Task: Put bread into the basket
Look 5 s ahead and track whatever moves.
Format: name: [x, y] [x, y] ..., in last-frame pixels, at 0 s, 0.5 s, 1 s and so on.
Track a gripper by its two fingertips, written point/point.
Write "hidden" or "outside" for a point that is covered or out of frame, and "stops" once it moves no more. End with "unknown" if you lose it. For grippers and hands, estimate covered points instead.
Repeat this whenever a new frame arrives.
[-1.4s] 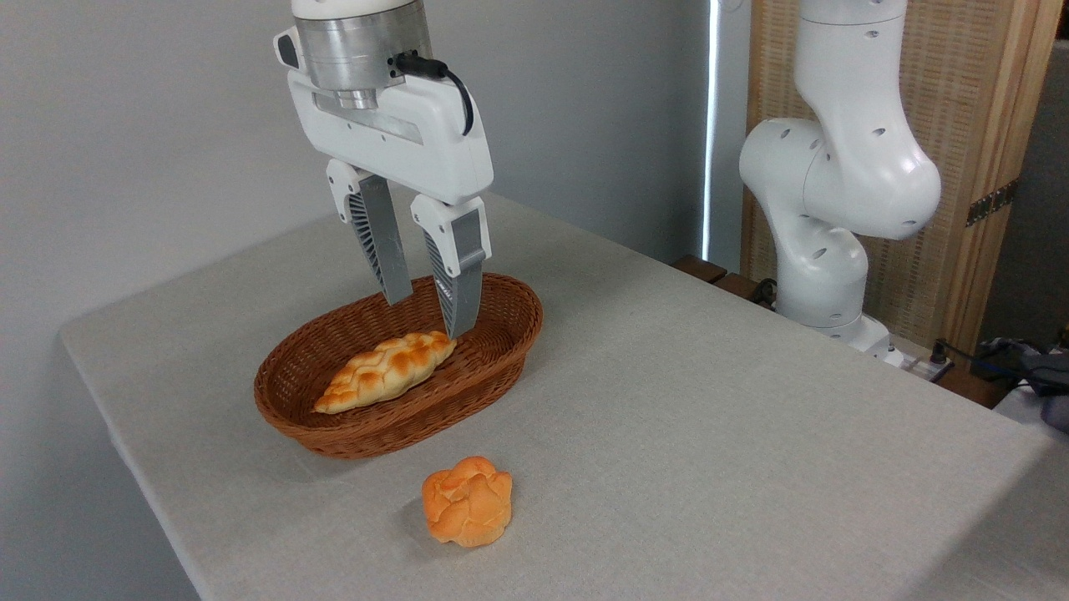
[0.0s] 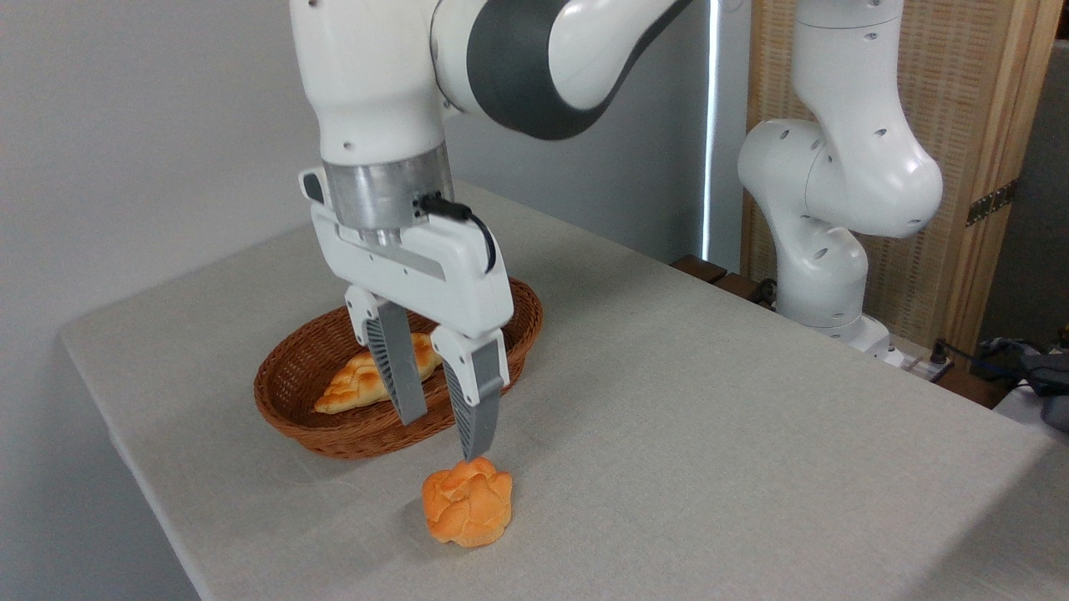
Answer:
round orange bread roll: [468, 501] [468, 501] [461, 494] [463, 495] [461, 485] [443, 429] [391, 357] [341, 345] [324, 361] [311, 382] [311, 382]
white gripper with grey fingers: [413, 421]/[473, 457] [441, 459]/[501, 501] [436, 484]/[493, 524] [444, 489]/[487, 519] [444, 479]/[481, 505] [426, 421]/[463, 445] [375, 346]/[407, 370] [327, 333]/[354, 358] [311, 343]/[342, 374] [315, 333]/[357, 374] [367, 311]/[414, 347]

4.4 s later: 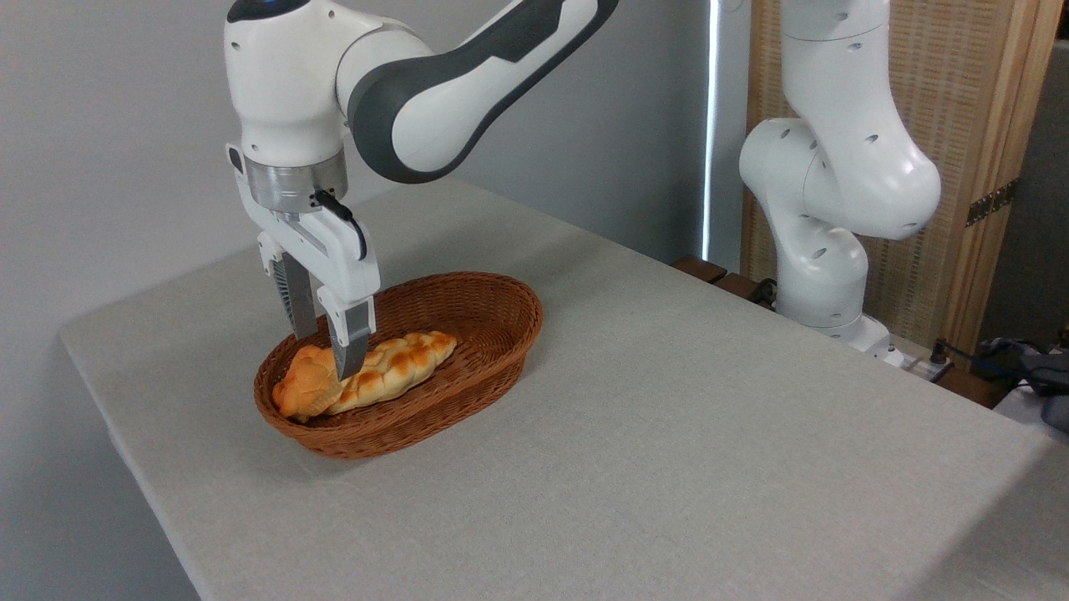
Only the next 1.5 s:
white gripper with grey fingers: [304, 337]/[346, 379] [356, 316]/[403, 353] [403, 296]/[458, 332] [410, 295]/[469, 332]

